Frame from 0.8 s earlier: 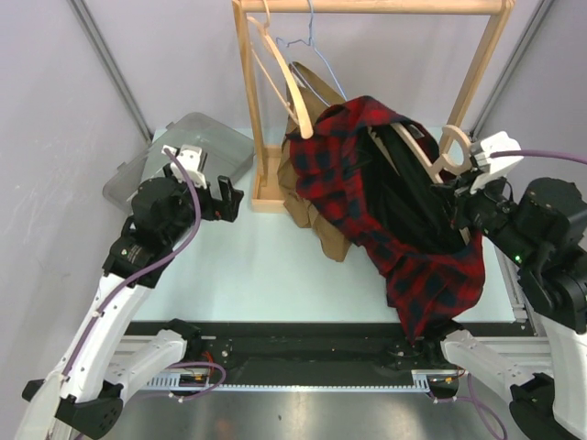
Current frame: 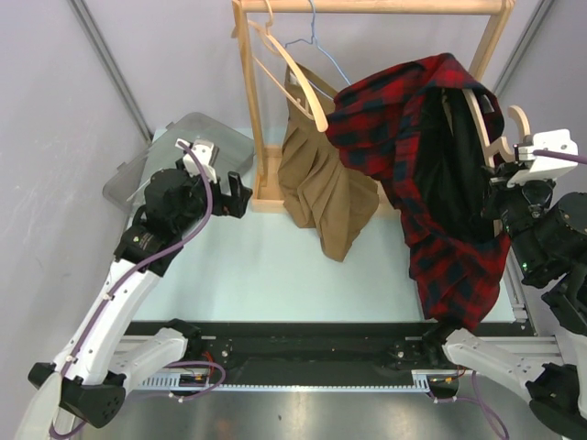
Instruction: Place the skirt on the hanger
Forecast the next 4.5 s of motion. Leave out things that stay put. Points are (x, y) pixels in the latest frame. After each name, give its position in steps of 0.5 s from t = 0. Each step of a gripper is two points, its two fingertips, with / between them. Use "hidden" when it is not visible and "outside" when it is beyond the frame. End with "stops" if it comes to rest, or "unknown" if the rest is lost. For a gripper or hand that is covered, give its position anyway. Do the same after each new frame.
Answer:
red plaid skirt: (431, 179) (448, 176) (421, 184) (414, 167) (405, 136) (416, 116) (420, 106) (439, 129) (448, 139) (441, 127)
wooden hanger with thick hook: (484, 156) (498, 147) (451, 127) (442, 101) (432, 69) (453, 54) (452, 46) (457, 56) (456, 60) (454, 60)
wooden hanger with thin hook: (288, 71) (283, 73) (280, 74) stops
robot's left gripper: (219, 181)/(251, 190) (222, 181)/(254, 190) (222, 181)/(254, 190) (222, 181)/(254, 190) (221, 181)/(252, 191) (221, 186)/(252, 195) (221, 189)/(252, 197) (218, 191)/(250, 198) (205, 195)/(238, 199) (189, 206)/(224, 204)
robot's right gripper: (488, 164)/(488, 164) (500, 157)/(500, 157) (445, 133)/(445, 133) (451, 108)/(451, 108) (437, 77)/(437, 77) (456, 62)/(456, 62) (452, 52)/(452, 52) (445, 45)/(472, 46) (449, 59)/(495, 59) (386, 198)/(424, 193)

